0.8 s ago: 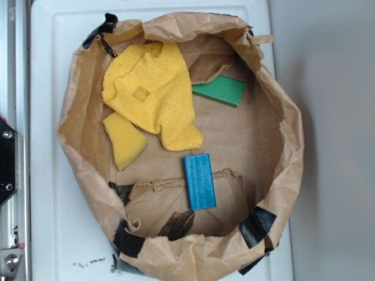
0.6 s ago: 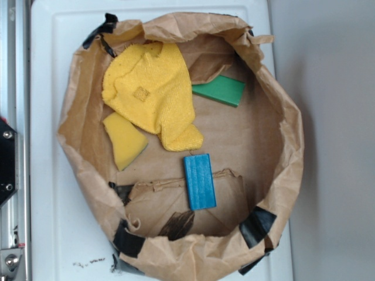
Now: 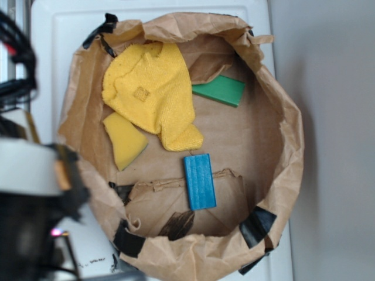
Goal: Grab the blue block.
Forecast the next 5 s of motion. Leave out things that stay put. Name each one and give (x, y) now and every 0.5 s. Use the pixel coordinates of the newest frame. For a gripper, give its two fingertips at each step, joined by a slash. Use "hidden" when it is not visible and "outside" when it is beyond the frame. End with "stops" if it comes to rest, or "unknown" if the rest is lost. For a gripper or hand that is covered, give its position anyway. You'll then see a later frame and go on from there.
blue block: (200, 181) (200, 181) hidden hidden (200, 181) (200, 181) (200, 181) hidden hidden hidden (200, 163)
black robot gripper: (9, 214)/(56, 214) (83, 187)/(142, 190) (116, 183)/(177, 188) (146, 165)/(205, 173) (180, 148)/(234, 158) (196, 147)/(248, 160) (196, 149)/(247, 163) (186, 154)/(235, 168) (177, 176)/(226, 186) (178, 185)/(226, 192) (183, 177)/(231, 186)

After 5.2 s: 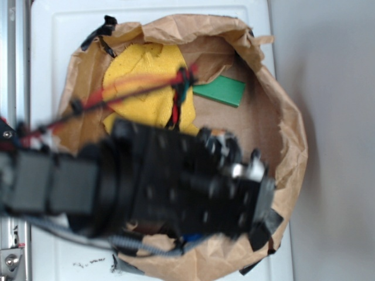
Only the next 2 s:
black robot gripper: (185, 170)/(233, 181) (184, 122)/(235, 134) (169, 137)/(218, 152) (173, 156)/(219, 172) (181, 162)/(226, 177)

